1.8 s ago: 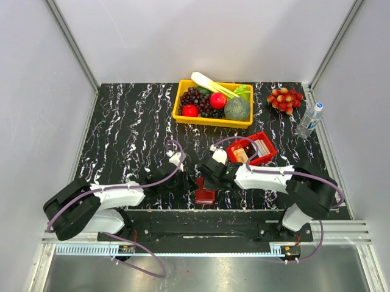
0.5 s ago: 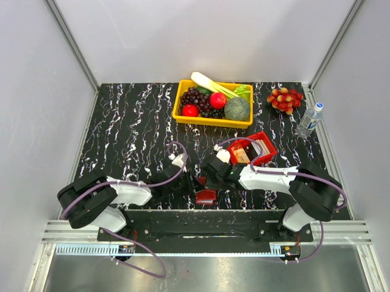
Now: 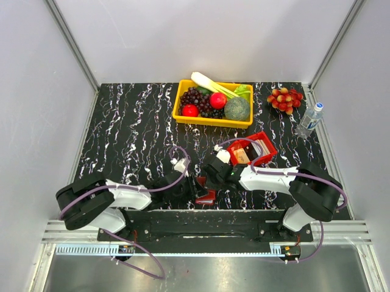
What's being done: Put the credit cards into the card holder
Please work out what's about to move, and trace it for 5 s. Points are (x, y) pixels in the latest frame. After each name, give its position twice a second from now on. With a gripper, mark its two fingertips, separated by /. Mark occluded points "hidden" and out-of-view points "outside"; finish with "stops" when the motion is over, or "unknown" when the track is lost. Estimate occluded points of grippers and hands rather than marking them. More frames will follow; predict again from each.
left gripper: (208, 193)/(197, 198) (205, 189)/(196, 194) (205, 188)/(197, 193) (204, 186)/(196, 192) (203, 177)/(195, 184) (204, 184)/(195, 190) (203, 183)/(193, 188) (200, 182)/(190, 187) (199, 184)/(189, 189) stops
right gripper: (208, 188)/(205, 181) (208, 188)/(205, 181) (212, 187)/(210, 179) (217, 185)/(215, 175) (216, 191)/(218, 179) (210, 191)/(214, 179) (205, 189)/(208, 177) (203, 188)/(204, 175) (205, 187)/(203, 177) (206, 186)/(203, 178) (205, 188)/(201, 180)

